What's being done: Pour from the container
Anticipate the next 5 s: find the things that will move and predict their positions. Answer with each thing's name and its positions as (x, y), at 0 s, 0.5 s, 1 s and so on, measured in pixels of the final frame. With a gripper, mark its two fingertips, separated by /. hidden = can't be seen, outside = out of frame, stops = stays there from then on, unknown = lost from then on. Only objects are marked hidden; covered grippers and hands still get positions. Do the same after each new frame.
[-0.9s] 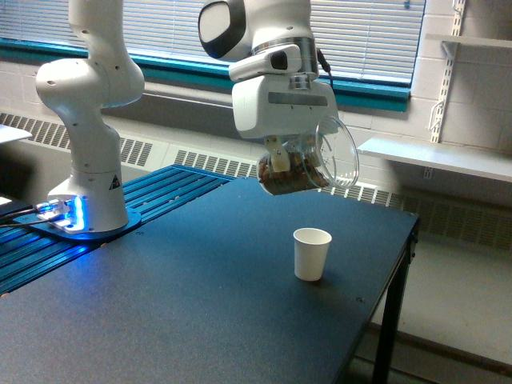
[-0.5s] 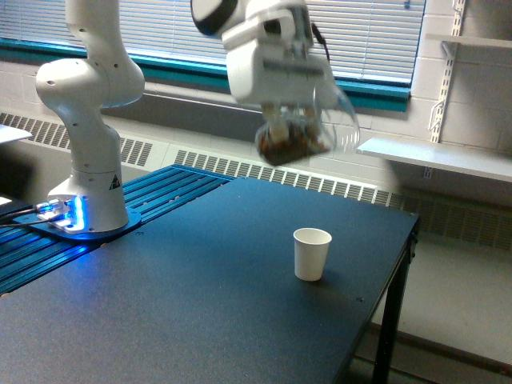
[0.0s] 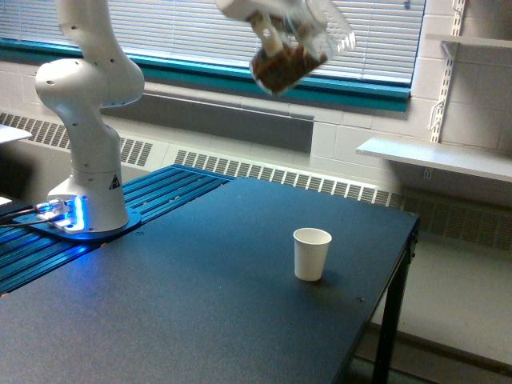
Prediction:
clear plastic cup: (302, 47) (300, 63) (295, 79) (282, 102) (273, 126) (274, 145) (277, 158) (278, 170) (277, 180) (278, 186) (278, 193)
brown almonds: (284, 67) (282, 84) (280, 97) (267, 119) (258, 142) (260, 158) (264, 171) (266, 182) (266, 190) (268, 196) (270, 202)
gripper: (293, 53)/(296, 54) (292, 73)/(294, 74) (292, 89)/(294, 90) (276, 111)/(277, 111) (267, 134)/(268, 134) (269, 149)/(269, 149) (274, 163)/(274, 163) (275, 174)/(275, 174) (273, 184)/(273, 183) (273, 192)/(273, 192) (276, 196)/(276, 195)

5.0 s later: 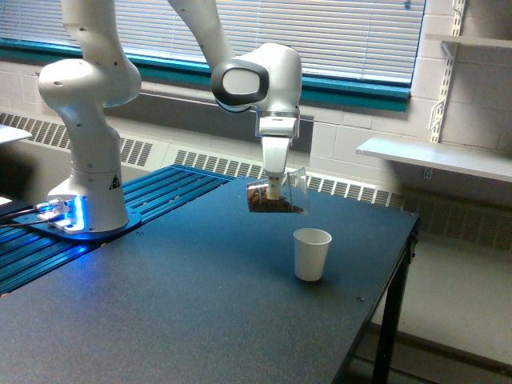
brown almonds: (270, 202) (267, 206) (266, 209) (268, 210) (270, 210) (271, 210) (273, 210) (280, 212) (289, 219) (297, 225) (305, 235)

